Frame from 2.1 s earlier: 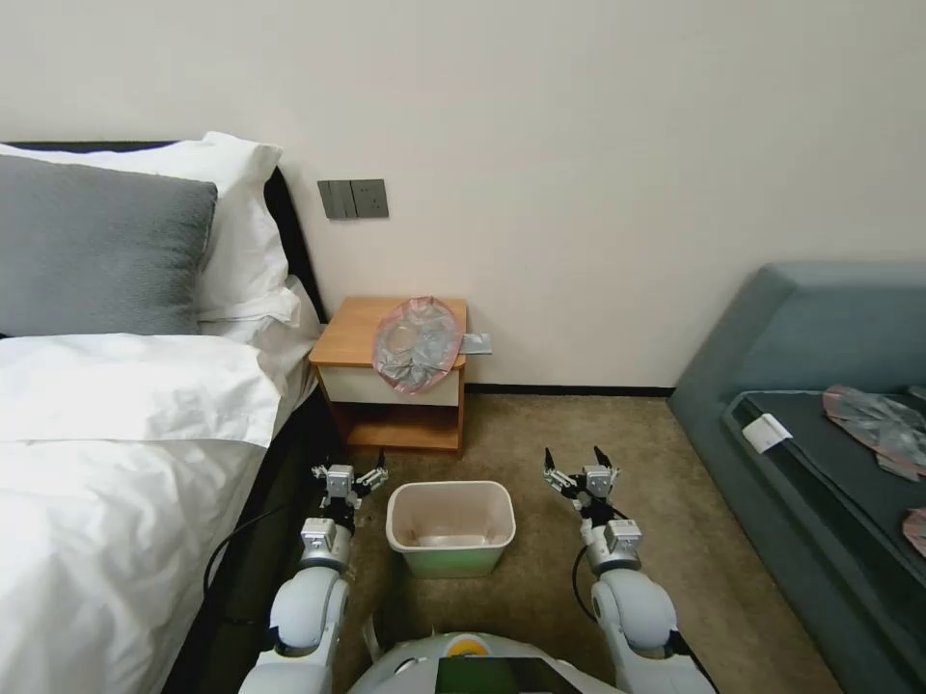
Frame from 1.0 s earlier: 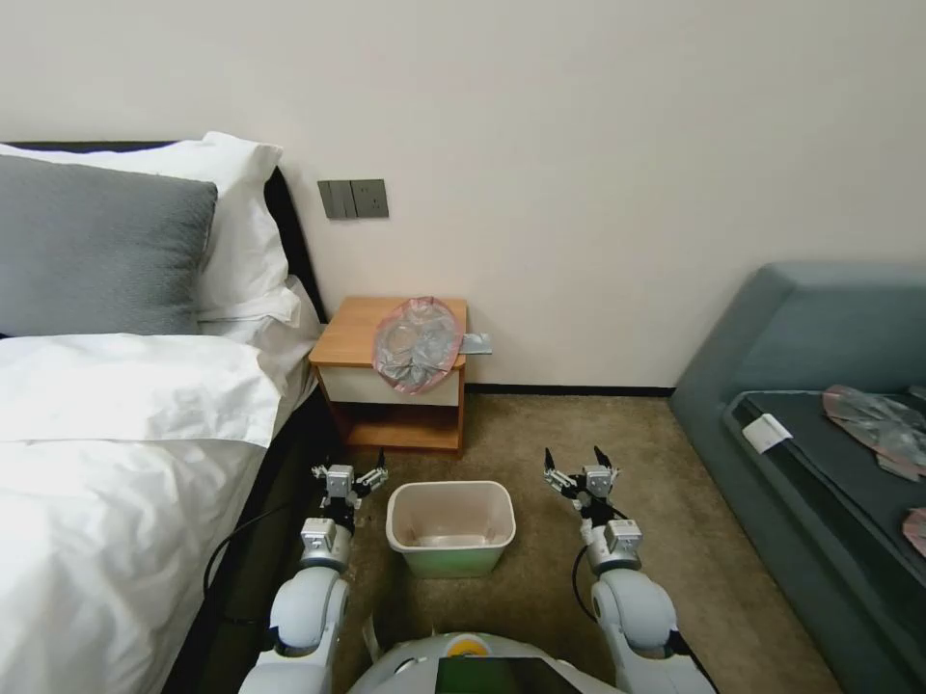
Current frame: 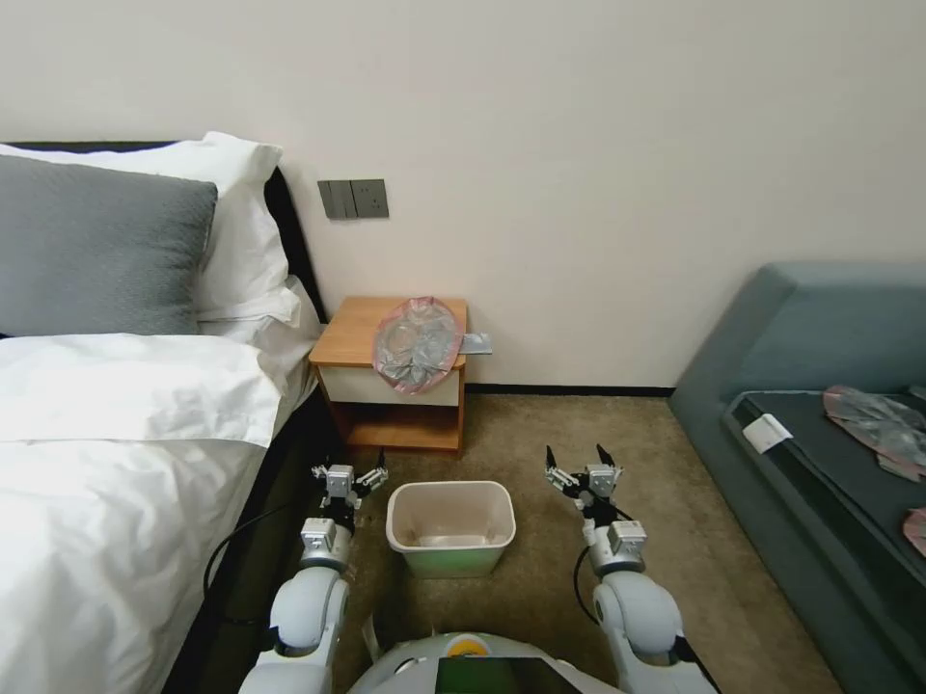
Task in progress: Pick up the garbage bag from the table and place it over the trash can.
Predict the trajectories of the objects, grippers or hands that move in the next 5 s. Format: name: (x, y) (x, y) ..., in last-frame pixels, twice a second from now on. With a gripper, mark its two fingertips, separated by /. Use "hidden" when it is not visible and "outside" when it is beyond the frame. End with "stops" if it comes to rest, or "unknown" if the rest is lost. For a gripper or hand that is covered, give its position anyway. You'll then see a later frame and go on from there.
gray garbage bag with pink rim: (421, 344) (421, 344) (421, 344) (421, 344) (421, 344) (421, 344) (421, 344) (420, 344) (421, 360) (421, 409) (418, 467)
robot's left gripper: (335, 446)/(383, 447) (273, 422)/(333, 417) (247, 413)/(316, 408) (255, 414)/(322, 409) (252, 414)/(318, 409) (248, 422)/(314, 415) (247, 427)/(313, 420) (247, 425)/(313, 418) (252, 417)/(318, 411) (257, 412)/(322, 405) (260, 415)/(325, 409)
robot's right gripper: (597, 446)/(548, 447) (642, 429)/(579, 425) (632, 425)/(571, 420) (590, 380)/(561, 357) (533, 358)/(524, 326) (490, 359)/(484, 329) (484, 351)/(479, 327) (481, 341)/(478, 334) (485, 343)/(485, 343) (483, 382)/(483, 382) (467, 428)/(467, 428)

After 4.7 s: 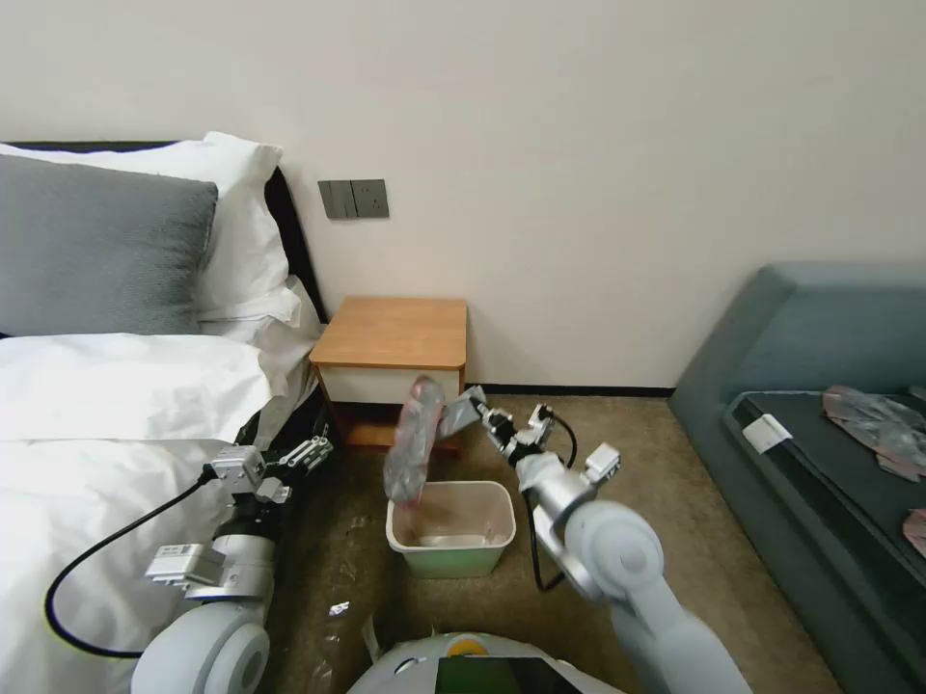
gray garbage bag with pink rim: (420, 437) (417, 487) (409, 513) (408, 518) (412, 522) (415, 523) stops
robot's left gripper: (260, 412)/(324, 406) (260, 415)/(325, 409) (259, 412)/(324, 407) (258, 407)/(324, 401) (270, 409)/(336, 407) (349, 459)/(401, 467) (382, 503)/(401, 504) (381, 505)/(396, 506) (380, 510)/(398, 510) (383, 510)/(399, 508) (389, 509)/(397, 508)
robot's right gripper: (473, 399)/(473, 398) (468, 447)/(468, 446) (473, 477)/(473, 477) (489, 501)/(474, 490) (515, 507)/(483, 483) (541, 484)/(510, 458) (540, 483)/(509, 457) (534, 492)/(503, 467) (526, 495)/(493, 472) stops

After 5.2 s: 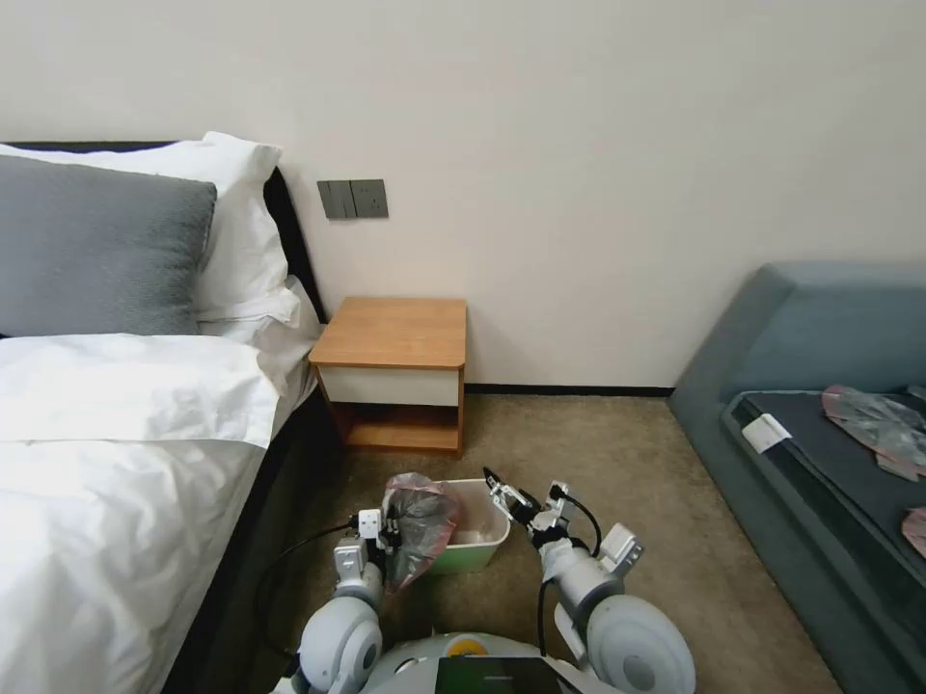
gray garbage bag with pink rim: (418, 526) (404, 496) (401, 493) (401, 495) (407, 496) (417, 488) (425, 476) (429, 465) (420, 456) (412, 447) (409, 444)
green and white trash can: (446, 525) (434, 493) (433, 487) (433, 490) (430, 491) (431, 489) (433, 479) (433, 470) (422, 461) (411, 453) (408, 450)
robot's left gripper: (390, 509)/(394, 508) (376, 466)/(379, 465) (372, 458)/(375, 458) (372, 461)/(375, 461) (368, 464)/(371, 464) (373, 467)/(376, 467) (380, 457)/(383, 457) (369, 448)/(371, 447) (343, 442)/(346, 442) (338, 435)/(341, 434) (342, 434)/(345, 433)
robot's right gripper: (519, 493)/(487, 471) (483, 483)/(440, 489) (467, 467)/(425, 474) (450, 463)/(431, 466) (447, 454)/(447, 454) (476, 405)/(476, 405) (507, 427)/(507, 427) (513, 435)/(494, 434) (508, 444)/(473, 436) (462, 467)/(436, 442) (454, 460)/(427, 441)

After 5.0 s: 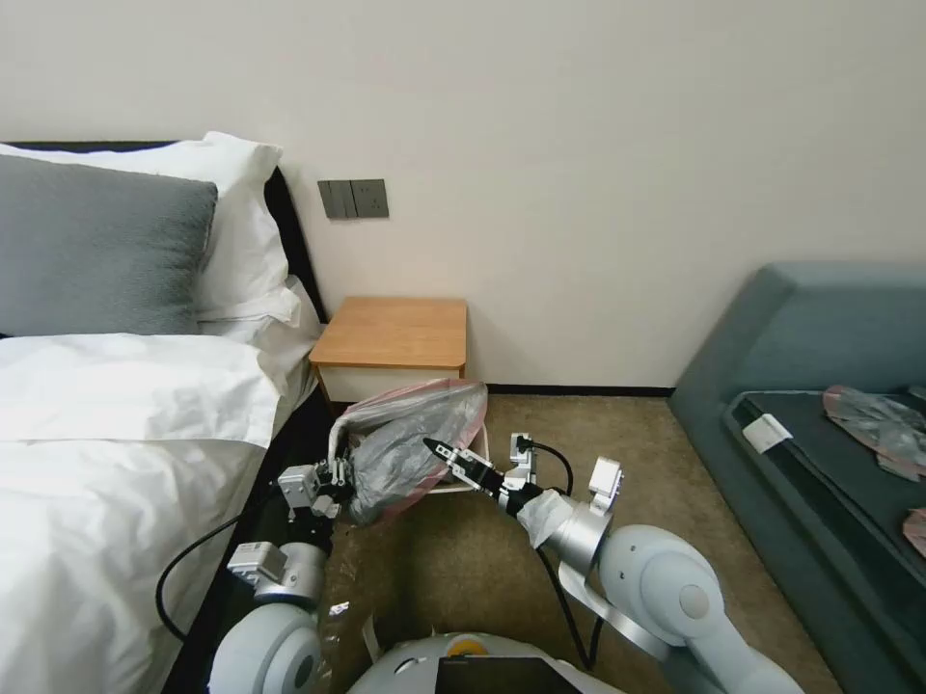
gray garbage bag with pink rim: (409, 444) (411, 442) (408, 441) (404, 453) (403, 449) (402, 440) (393, 435) (386, 436) (388, 442) (397, 448) (407, 450)
green and white trash can: (408, 450) (411, 450) (407, 445) (398, 442) (395, 440) (391, 437) (380, 433) (372, 433) (375, 438) (384, 441) (396, 446)
robot's left gripper: (342, 434)/(345, 433) (343, 434)/(346, 434) (340, 432)/(343, 431) (332, 430)/(335, 429) (327, 426)/(330, 425) (322, 425)/(325, 424) (321, 426)/(324, 425) (301, 430)/(304, 428) (305, 432)/(309, 431) (317, 435)/(320, 433) (326, 436)/(329, 435)
robot's right gripper: (454, 460)/(427, 441) (439, 449)/(429, 442) (433, 454)/(433, 454) (440, 503)/(440, 503) (459, 477)/(459, 476) (473, 457)/(473, 457) (482, 446)/(481, 446) (488, 454)/(460, 466) (501, 416)/(453, 437) (489, 409)/(458, 420) (483, 406)/(479, 407)

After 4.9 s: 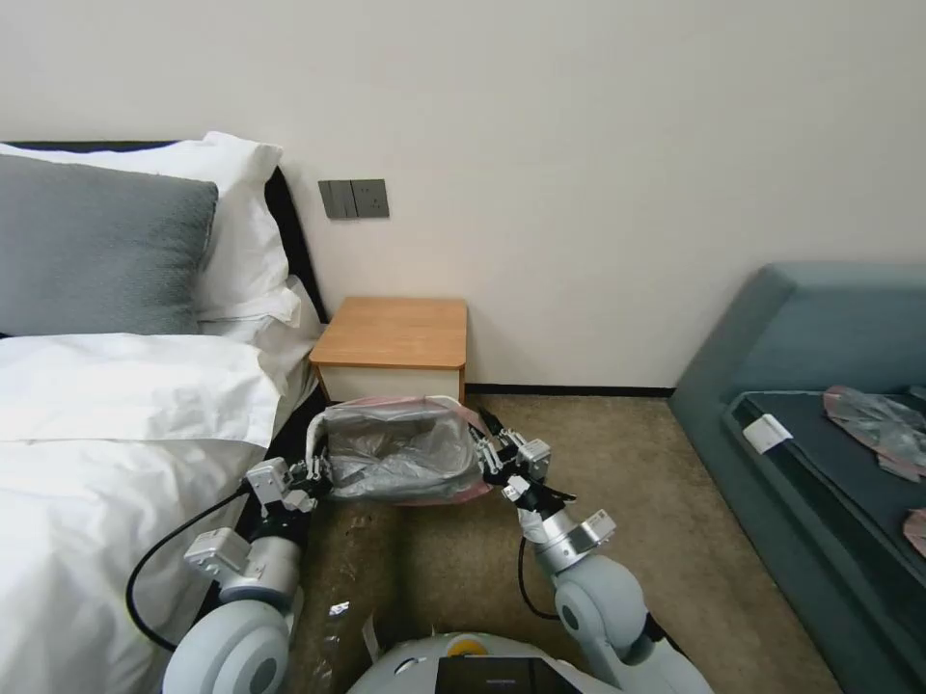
gray garbage bag with pink rim: (404, 451) (422, 448) (430, 444) (432, 443) (428, 446) (407, 435) (402, 437) (412, 444) (420, 450) (423, 450) (428, 448)
green and white trash can: (392, 445) (411, 450) (420, 450) (425, 450) (421, 447) (401, 436) (395, 438) (404, 446) (413, 453) (418, 453) (422, 452)
robot's left gripper: (322, 436)/(325, 435) (345, 439)/(348, 439) (351, 433)/(354, 432) (356, 427)/(359, 427) (353, 426)/(355, 425) (330, 424)/(332, 423) (325, 425)/(328, 424) (340, 417)/(343, 417) (352, 423)/(355, 423) (351, 424)/(354, 424) (357, 419)/(360, 419)
robot's right gripper: (479, 408)/(468, 412) (494, 399)/(494, 399) (501, 403)/(501, 403) (498, 410)/(498, 410) (508, 411)/(498, 412) (515, 417)/(482, 423) (526, 396)/(480, 408) (440, 405)/(418, 439) (393, 440)/(391, 445) (392, 435)/(392, 435) (400, 433)/(400, 433)

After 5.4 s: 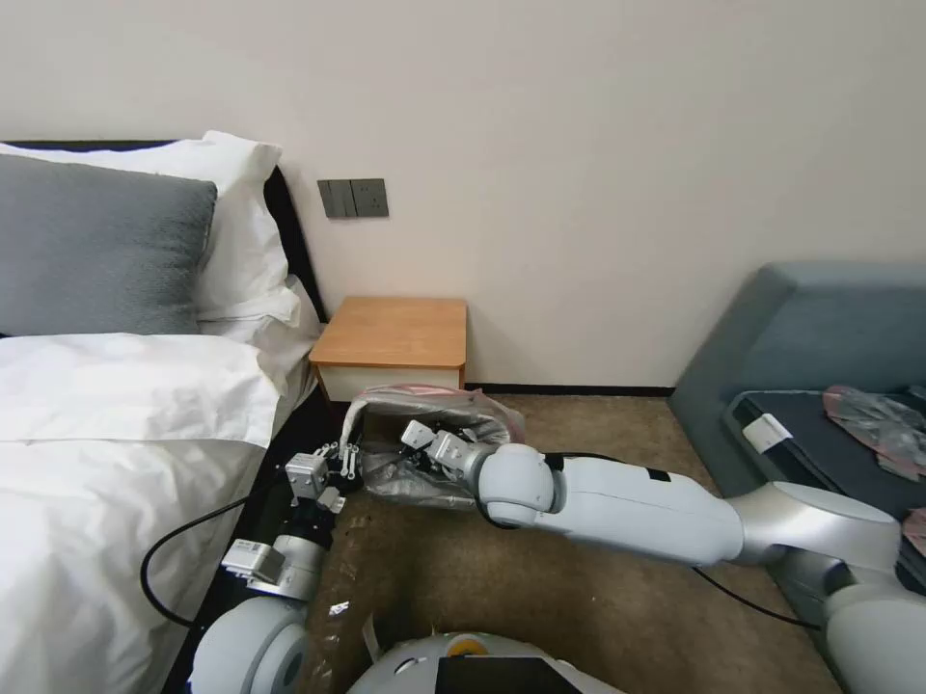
gray garbage bag with pink rim: (433, 447) (432, 447) (431, 448) (421, 451) (414, 458) (430, 478) (440, 498) (450, 519) stops
green and white trash can: (425, 451) (424, 451) (423, 451) (412, 456) (404, 466) (419, 488) (431, 510) (442, 531) stops
robot's left gripper: (358, 415)/(361, 415) (360, 414)/(363, 414) (355, 420)/(358, 420) (351, 437)/(354, 437) (335, 447)/(338, 447) (352, 469)/(354, 468) (379, 496)/(382, 496) (385, 514)/(387, 513) (385, 523)/(390, 521) (362, 518)/(392, 511) (325, 480)/(375, 474)
robot's right gripper: (403, 435)/(403, 435) (406, 436)/(405, 436) (403, 437)/(403, 438) (420, 437)/(420, 437) (517, 414)/(509, 417) (569, 432)/(529, 439) (597, 432)/(531, 439) (594, 433)/(529, 439) stops

